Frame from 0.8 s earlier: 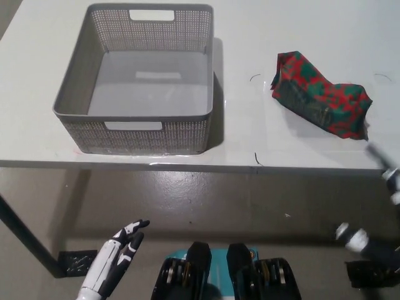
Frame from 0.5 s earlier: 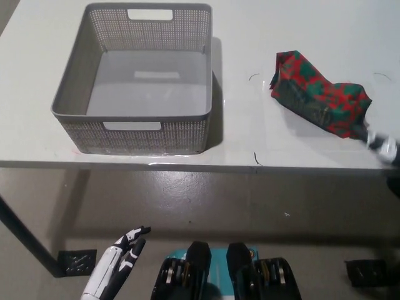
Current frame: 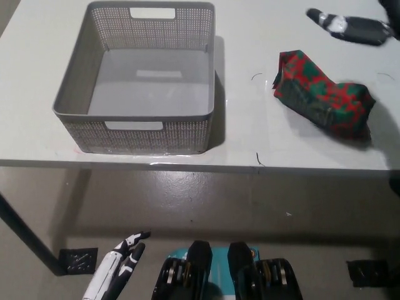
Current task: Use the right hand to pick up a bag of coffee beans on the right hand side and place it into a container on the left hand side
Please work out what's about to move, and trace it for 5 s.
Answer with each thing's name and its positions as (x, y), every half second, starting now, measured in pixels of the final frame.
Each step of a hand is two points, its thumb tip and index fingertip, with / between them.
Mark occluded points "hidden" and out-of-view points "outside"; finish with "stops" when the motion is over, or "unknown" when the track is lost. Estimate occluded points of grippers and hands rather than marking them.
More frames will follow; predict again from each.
red and green coffee bag: (323, 97) (323, 97) (323, 97) (323, 97) (319, 98) (316, 98) (317, 92) (314, 57) hidden (134, 1) (134, 7)
left hand: (143, 244)/(150, 234) (142, 249)/(149, 238) (139, 247)/(148, 236) (136, 245)/(145, 232) (135, 239)/(146, 224) (137, 232)/(149, 216) (138, 228)/(150, 213) (138, 227)/(150, 211) (139, 227)/(150, 212) (141, 229)/(153, 213) (147, 232)/(156, 216)
right hand: (308, 13)/(356, 0) (281, 29)/(308, 0) (296, 56)/(311, 20) (302, 84)/(315, 46) (298, 105)/(313, 69) (297, 108)/(308, 73) (304, 99)/(315, 66) (306, 54)/(324, 26) outside outside outside

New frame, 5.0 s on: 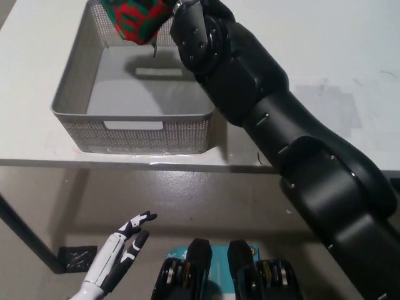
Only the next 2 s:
red and green coffee bag: (134, 7) (132, 76) stops
left hand: (147, 232)/(156, 216) (151, 231)/(160, 214) (155, 230)/(164, 213) stops
right hand: outside outside outside (266, 44)/(325, 0) (273, 168)/(318, 106)

